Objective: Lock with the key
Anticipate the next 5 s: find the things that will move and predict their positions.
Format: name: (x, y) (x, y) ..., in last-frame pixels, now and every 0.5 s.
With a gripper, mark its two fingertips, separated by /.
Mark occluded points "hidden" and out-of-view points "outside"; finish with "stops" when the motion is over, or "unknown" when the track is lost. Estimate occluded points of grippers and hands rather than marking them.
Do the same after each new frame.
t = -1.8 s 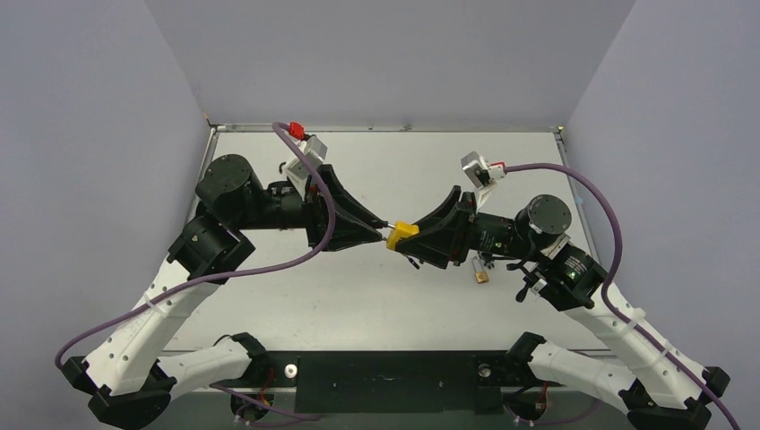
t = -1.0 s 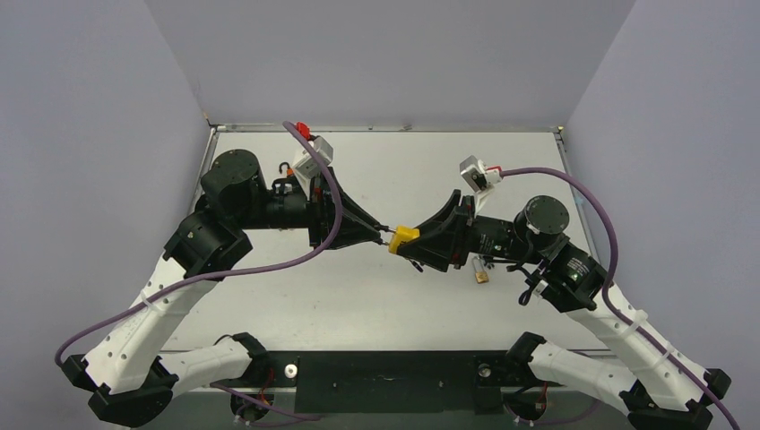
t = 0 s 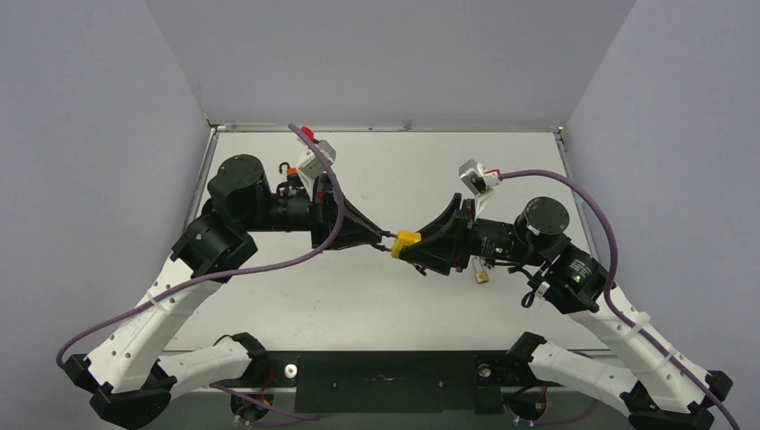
yellow padlock: (400, 244) (402, 240) (400, 228) (394, 223) (397, 217) (398, 213) (397, 205) (395, 197) (392, 207) (389, 217) (385, 223)
robot's left gripper: (383, 234)/(383, 237) (386, 231)/(387, 233) (387, 218)/(388, 221) (385, 214)/(386, 217) (388, 211)/(389, 213) (392, 208)/(394, 211) (393, 201)/(394, 204) (394, 192)/(396, 195) (390, 188)/(391, 190) (381, 201)/(383, 202) (380, 209)/(382, 210)
robot's right gripper: (400, 250)/(402, 241) (400, 247)/(402, 237) (396, 236)/(398, 228) (390, 230)/(391, 222) (389, 224)/(391, 215) (389, 221)/(392, 211) (387, 213)/(389, 203) (383, 204)/(386, 193) (379, 201)/(382, 190) (371, 214)/(381, 202) (401, 209)/(408, 198)

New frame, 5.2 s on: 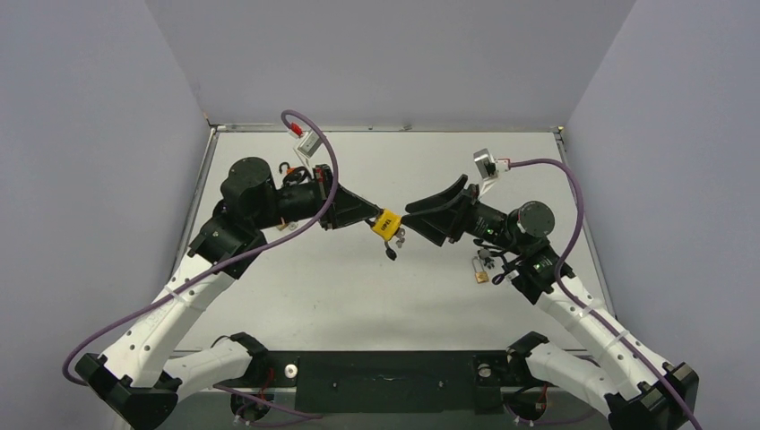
yellow padlock: (384, 223) (381, 221) (378, 219) (372, 211) (379, 220) (423, 278) (430, 284) (433, 272) (428, 267) stops
bunch of silver keys: (400, 238) (398, 235) (396, 238) (407, 243) (425, 247) (451, 256) (451, 272) stops
robot's left gripper: (378, 208)/(379, 209) (375, 205)/(376, 206) (371, 202)/(372, 203) (355, 188)/(357, 188) (380, 208)/(381, 208) (422, 270)/(424, 270) (432, 272)/(434, 273) (431, 260)/(435, 261) (420, 253)/(434, 256) (384, 207)/(402, 209) (288, 202)/(307, 195)
robot's right gripper: (402, 217)/(406, 206) (394, 238)/(397, 227) (393, 232)/(393, 230) (397, 238)/(398, 236) (431, 235)/(433, 235) (455, 249)/(458, 250) (451, 263)/(454, 264) (448, 264)/(451, 265) (444, 262)/(452, 265) (433, 247)/(457, 255) (430, 244)/(455, 252)

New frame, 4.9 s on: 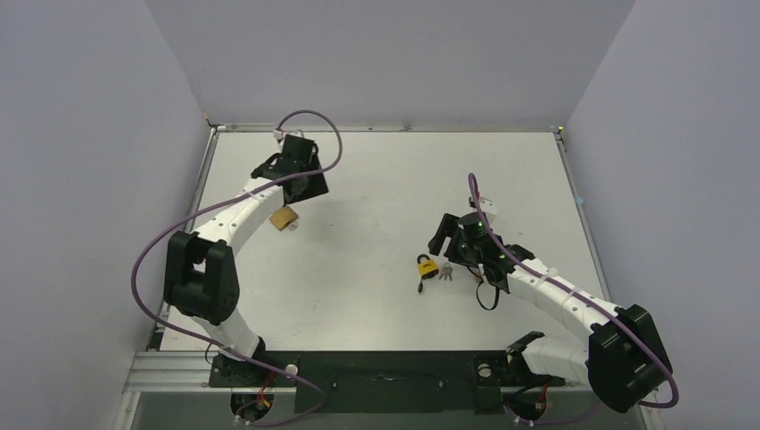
large brass padlock: (284, 213) (284, 213) (284, 213) (284, 213) (289, 219) (309, 242) (324, 251) (329, 250) (335, 237) (343, 215) (374, 209)
robot's left gripper: (302, 196)/(321, 191) (266, 222)/(285, 209) (269, 224)/(290, 209) (269, 220)/(290, 207) (276, 226)/(295, 212) (299, 253)/(312, 234) (316, 265)/(327, 245) (322, 264)/(331, 242) (323, 255)/(332, 235) (329, 223)/(341, 207) (329, 179)/(337, 168)
robot's right gripper: (430, 244)/(456, 252) (425, 246)/(450, 253) (422, 246)/(448, 253) (414, 249)/(439, 254) (400, 249)/(425, 252) (371, 249)/(396, 249) (334, 251)/(357, 246) (324, 258)/(341, 254) (328, 250)/(334, 249) (337, 226)/(343, 225) (374, 216)/(381, 215)

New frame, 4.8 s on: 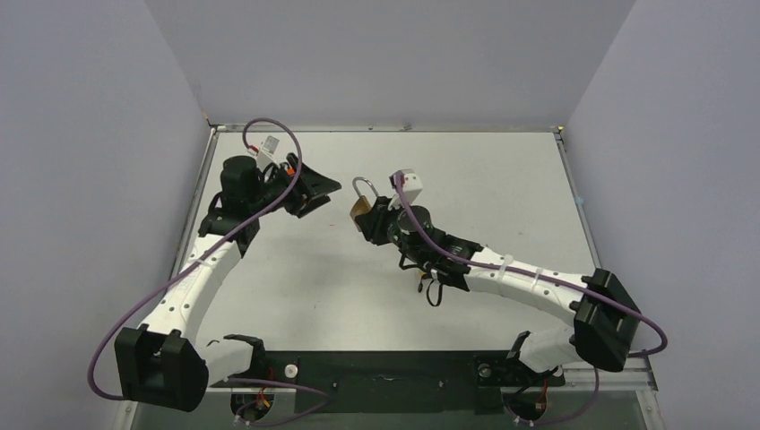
large brass padlock: (363, 205) (396, 215) (397, 247) (402, 252) (407, 257) (410, 260) (409, 259) stops
robot's left gripper: (329, 198)/(340, 185) (335, 164)/(347, 166) (363, 187)/(371, 208) (375, 212)/(372, 237) (382, 222)/(373, 247) (384, 223)/(378, 244) (389, 231)/(386, 242) (387, 235)/(387, 241) (389, 236)/(389, 241) (392, 240)/(392, 242) (384, 233)/(385, 236)
robot's right gripper: (358, 217)/(364, 215) (392, 226)/(398, 224) (399, 260)/(403, 256) (410, 274)/(412, 270) (413, 274)/(414, 269) (414, 272)/(414, 267) (415, 270)/(416, 265) (418, 266)/(420, 261) (420, 265)/(422, 260) (422, 266)/(424, 261) (413, 261)/(415, 257)

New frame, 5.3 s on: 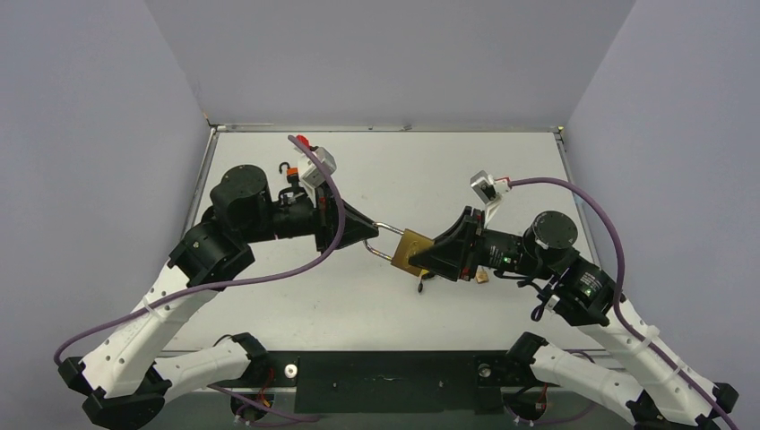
large brass padlock: (401, 248) (397, 239) (393, 235) (389, 235) (385, 231) (384, 226) (382, 222) (382, 218) stops
robot's left gripper: (380, 228)/(381, 231) (380, 218)/(382, 221) (374, 217)/(376, 219) (366, 214)/(369, 217) (361, 208)/(364, 211) (364, 205)/(367, 208) (361, 202)/(364, 205) (363, 203)/(367, 206) (366, 205)/(370, 207) stops
robot's right gripper: (407, 257)/(409, 253) (399, 246)/(402, 241) (397, 243)/(399, 238) (395, 245)/(397, 240) (391, 239)/(392, 235) (389, 234)/(391, 230) (384, 228)/(386, 225) (382, 224)/(385, 221) (381, 214)/(385, 210) stops

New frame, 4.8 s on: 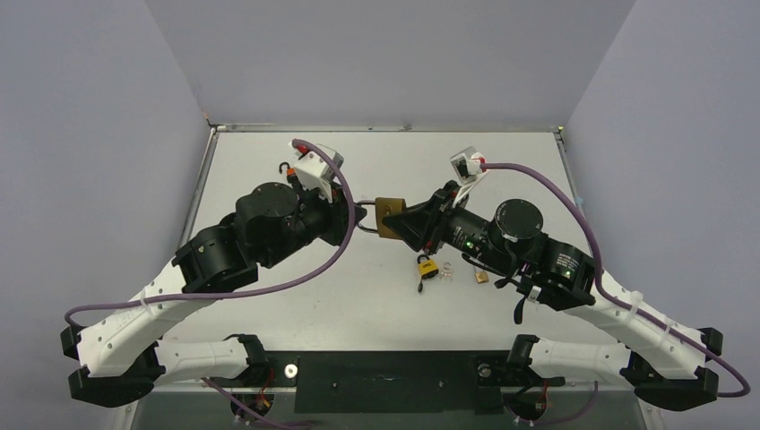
large brass padlock: (384, 217) (384, 207) (385, 198) (387, 194) (391, 195) (395, 197) (397, 194) (396, 191) (385, 195) (380, 202) (389, 202)
robot's left gripper: (368, 211)/(372, 213) (370, 206)/(374, 208) (372, 190)/(376, 193) (371, 180)/(376, 183) (375, 184)/(380, 187) (381, 186)/(385, 189) (382, 183)/(387, 186) (384, 181)/(389, 184) (371, 189)/(376, 193) (359, 196)/(365, 199) (365, 197)/(370, 200)
robot's right gripper: (379, 219)/(385, 215) (379, 214)/(385, 210) (377, 197)/(384, 194) (376, 192)/(382, 188) (377, 198)/(384, 194) (376, 198)/(382, 195) (374, 195)/(380, 191) (373, 190)/(378, 187) (362, 197)/(367, 193) (364, 203)/(369, 200) (369, 210)/(386, 203)

